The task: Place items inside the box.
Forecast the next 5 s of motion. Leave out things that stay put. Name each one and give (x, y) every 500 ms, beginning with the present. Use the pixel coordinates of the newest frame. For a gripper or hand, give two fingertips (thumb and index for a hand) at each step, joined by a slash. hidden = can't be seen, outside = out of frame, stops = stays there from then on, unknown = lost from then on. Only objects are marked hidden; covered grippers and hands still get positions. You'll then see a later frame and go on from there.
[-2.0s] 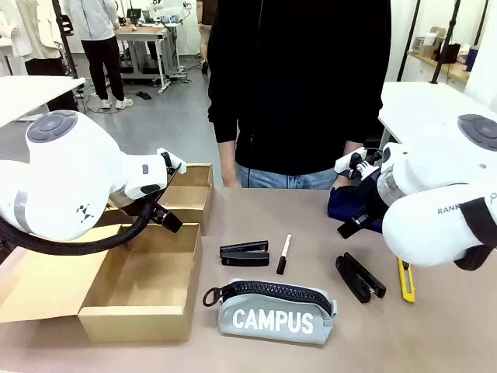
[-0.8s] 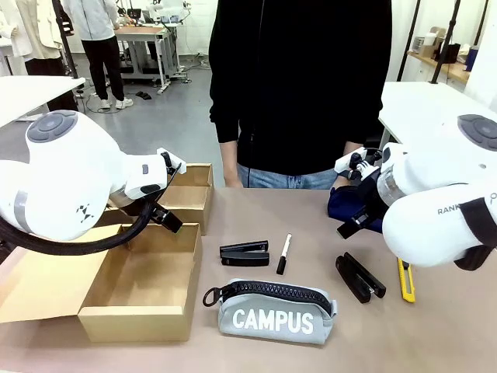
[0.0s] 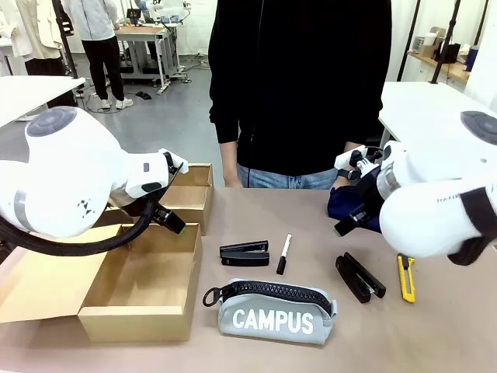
black stapler: (360, 277) (360, 277) (360, 277) (360, 277) (360, 277) (360, 277) (358, 273) (338, 240) (278, 176) (223, 181) (169, 186)
hand on the left: (241, 195)/(235, 207) (242, 195)/(235, 207) (242, 195)/(235, 207) (241, 196)/(235, 207) (238, 195)/(231, 207) (237, 194)/(231, 205) (234, 190)/(228, 202) (237, 185)/(231, 195) (242, 166)/(237, 172) (207, 174)/(197, 180) (172, 181)/(157, 189)
hand on the right: (331, 195)/(335, 208) (331, 195)/(335, 208) (331, 195)/(335, 208) (331, 196)/(335, 209) (324, 151)/(325, 158) (341, 253)/(359, 274) (335, 278)/(355, 300) (324, 244)/(331, 257) (281, 168)/(283, 180) (298, 179)/(302, 190) (315, 190)/(321, 200)
robot's left gripper: (185, 233)/(159, 216) (150, 162)/(126, 167) outside outside outside stops
robot's right gripper: (363, 217)/(336, 232) (418, 179)/(392, 169) outside outside outside outside outside outside outside/(495, 207) (487, 205)/(475, 213) (420, 191)/(418, 208)

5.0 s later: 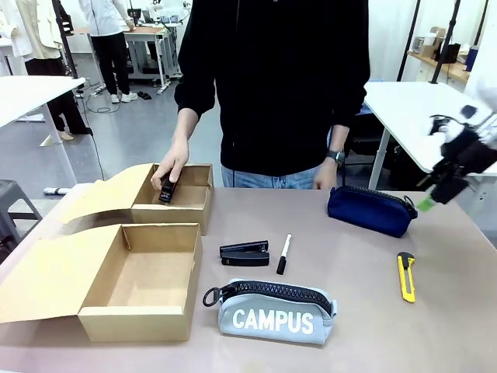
black stapler: (169, 186) (169, 197) stops
grey CAMPUS pencil case: (275, 312) (275, 312) (275, 312) (275, 312) (275, 312) (275, 312) (275, 311) (275, 311) (275, 311) (246, 270) (197, 201)
navy blue pencil case: (371, 211) (371, 211) (371, 211) (371, 212) (374, 211) (396, 207) (411, 204) (416, 203) (421, 202) (411, 203) (391, 206)
hand on the left: (172, 181)/(157, 189) (181, 187)/(169, 192) (202, 158)/(195, 164) (207, 180)/(201, 191) (211, 183)/(206, 193) (219, 183)/(214, 190) (233, 199)/(230, 207) (256, 239)/(259, 254) (279, 279)/(288, 300) (256, 256)/(257, 269) (204, 191)/(187, 187)
hand on the right: (315, 190)/(321, 200) (322, 193)/(327, 205) (314, 194)/(320, 207) (313, 194)/(319, 206) (316, 195)/(321, 208) (317, 196)/(323, 209) (321, 195)/(326, 208) (326, 193)/(332, 205) (332, 191)/(337, 202) (335, 190)/(340, 201) (337, 189)/(341, 200)
robot's right gripper: (420, 191)/(418, 208) (384, 186)/(383, 203) (363, 206)/(362, 222) (364, 215)/(364, 219) (365, 213)/(365, 218) (373, 212)/(373, 214) (438, 212)/(437, 213) (473, 223)/(472, 224) (400, 203)/(397, 202) (459, 215)/(456, 213) (418, 212)/(415, 210)

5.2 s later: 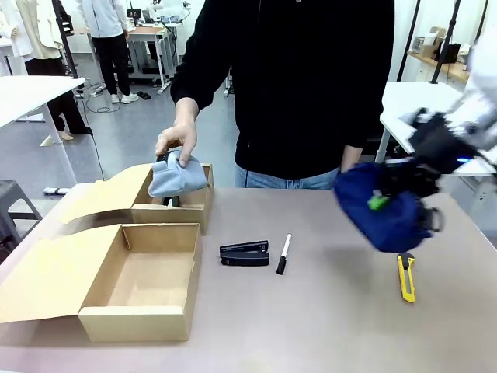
grey CAMPUS pencil case: (177, 174) (184, 183) (190, 192) (192, 194) (192, 194) (193, 194) (193, 194) hidden hidden (193, 194) (193, 194)
navy blue pencil case: (383, 207) (330, 210) (276, 213) (230, 227) (186, 244) (142, 261) (141, 269) (143, 270) stops
yellow utility knife: (406, 277) (406, 277) (406, 277) (406, 277) (406, 277) (406, 277) (406, 277) (406, 277) (406, 277) (406, 277) (396, 265)
hand on the left: (182, 166)/(158, 154) (189, 180)/(169, 176) (196, 194)/(180, 198) outside outside outside outside outside outside outside (237, 191)/(230, 201)
hand on the right: (338, 188)/(342, 200) (333, 191)/(337, 203) (327, 194)/(333, 207) (322, 195)/(328, 207) (317, 195)/(323, 206) (312, 194)/(318, 206) outside outside outside (392, 271)/(411, 289) (389, 261)/(402, 279)
robot's right gripper: (378, 209)/(375, 208) (258, 217)/(255, 217) (264, 214)/(260, 214) (209, 204)/(205, 203) (141, 240)/(137, 239) (145, 256)/(141, 256) (144, 261)/(140, 260) (156, 272)/(133, 271) (153, 270)/(127, 269) (155, 262)/(110, 259) (148, 254)/(93, 255)

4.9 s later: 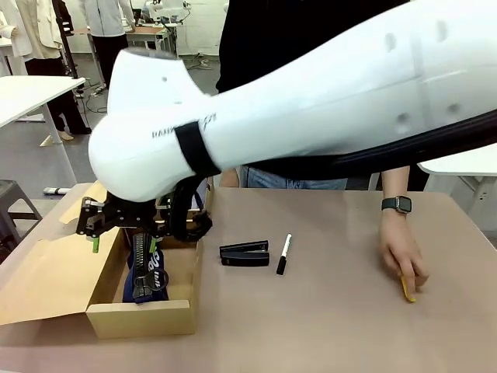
yellow utility knife: (405, 278) (354, 216) (276, 167) hidden (160, 185) (155, 198) stops
hand on the left: (237, 191)/(230, 201) outside outside outside (166, 179)/(155, 186) (174, 185)/(165, 194) (207, 171)/(200, 176) (231, 170)/(224, 174) (221, 190)/(214, 200) (221, 190)/(214, 201) (226, 191)/(219, 201)
hand on the right: (397, 274)/(411, 294) (352, 211)/(361, 224) (274, 166)/(277, 173) outside (322, 190)/(329, 201) (329, 194)/(335, 206) (325, 194)/(331, 206) (319, 194)/(326, 206) (316, 193)/(322, 205) (317, 192)/(323, 204) (312, 187)/(317, 199)
robot's right gripper: (148, 252)/(96, 251) (168, 289)/(103, 300) (171, 287)/(108, 298) (215, 272)/(156, 262) (340, 182)/(324, 122) (409, 136)/(422, 69) (433, 252)/(417, 203) (436, 257)/(420, 211) (436, 256)/(420, 209) (436, 256)/(420, 209) (413, 231)/(383, 207)

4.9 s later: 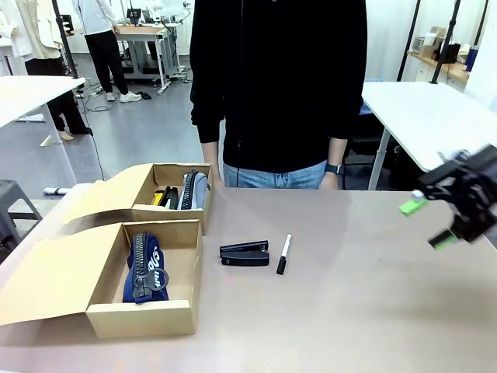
white marker with black cap: (284, 254) (284, 254) (284, 254) (286, 248) (287, 223) (278, 170) (257, 160) (166, 173) (156, 191) (159, 198) (162, 198)
hand on the left: (223, 190)/(217, 201) (237, 191)/(230, 202) (236, 190)/(229, 202) (234, 188)/(227, 198) (238, 182)/(232, 190) (257, 166)/(252, 172) (256, 160)/(256, 169) (173, 167)/(169, 171) (157, 189)/(148, 198) (162, 191)/(158, 199) (169, 179)/(158, 186)
hand on the right: (319, 192)/(325, 204) (284, 168)/(284, 177) (274, 223)/(279, 242) (279, 243)/(281, 263) (283, 225)/(285, 241) (274, 169)/(276, 182) (261, 153)/(259, 169) (304, 173)/(310, 183) (332, 192)/(337, 204) (327, 192)/(333, 205) (324, 193)/(330, 205)
robot's right gripper: (427, 244)/(400, 212) (377, 215)/(351, 220) (379, 216)/(367, 235) (474, 223)/(469, 246) outside (492, 193)/(491, 222) (339, 147)/(344, 180) (297, 166)/(311, 198) (275, 204)/(290, 232) (255, 232)/(263, 256) (261, 228)/(265, 252)

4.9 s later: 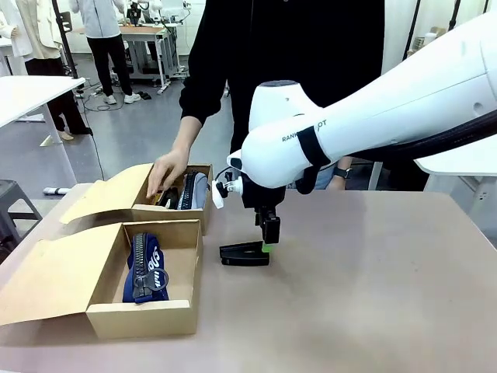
black stapler: (245, 254) (245, 254) (245, 254) (244, 252) (243, 251) (273, 253) (307, 268) (309, 265) (303, 256) (329, 261) (404, 290)
cardboard box with lid: (148, 197) (148, 197) (148, 197) (148, 197) (148, 197) (148, 197) (148, 197) (156, 194) (166, 190) (172, 190) (172, 195)
hand on the left: (164, 187)/(152, 195) (188, 156)/(178, 164) (202, 169)/(194, 179) (210, 178)/(204, 190) (211, 179)/(205, 190) (212, 173)/(206, 185) (169, 159)/(159, 167) (169, 147)/(156, 155) (182, 136)/(167, 146) (195, 138)/(181, 146) (209, 162)/(199, 162)
hand on the right: (325, 193)/(331, 205) (321, 193)/(326, 205) (316, 193)/(322, 205) (315, 193)/(320, 205) (317, 193)/(322, 205) outside (141, 168)/(130, 188) (153, 165)/(141, 184) (168, 161)/(154, 180) (181, 167)/(172, 184) (194, 190)/(196, 202)
robot's right gripper: (259, 228)/(265, 252) (253, 242)/(254, 266) (248, 244)/(249, 267) (247, 249)/(248, 265) (247, 251)/(247, 262) (270, 250)/(271, 262) (324, 273)/(325, 290) (298, 272)/(291, 285) (262, 265)/(240, 263) (380, 287)/(357, 281) (428, 306)/(403, 300)

